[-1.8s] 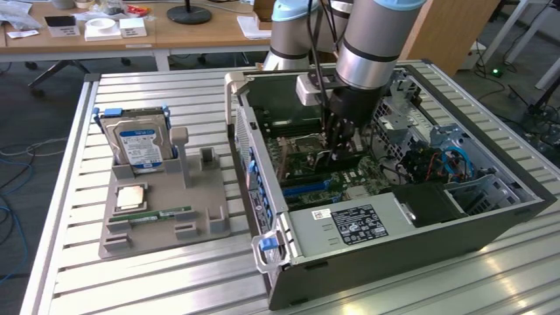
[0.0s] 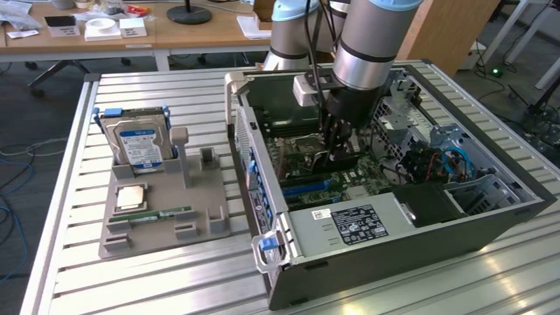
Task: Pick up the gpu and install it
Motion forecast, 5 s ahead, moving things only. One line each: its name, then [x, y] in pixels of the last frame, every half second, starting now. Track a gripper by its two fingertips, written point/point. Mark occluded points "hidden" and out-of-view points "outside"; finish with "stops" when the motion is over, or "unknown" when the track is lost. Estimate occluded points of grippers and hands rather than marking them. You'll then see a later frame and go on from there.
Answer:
graphics card: [319, 160] [319, 161] [318, 162] [318, 163] [318, 164] [317, 166] [316, 167] [315, 169] stops
gripper: [323, 157]/[326, 163] [322, 157]/[325, 164] [322, 159]/[325, 166] [322, 160]/[325, 167] [321, 162]/[324, 168] [320, 163]/[323, 170] [319, 164]/[322, 171] [318, 166]/[321, 172] [317, 167]/[320, 173] stops

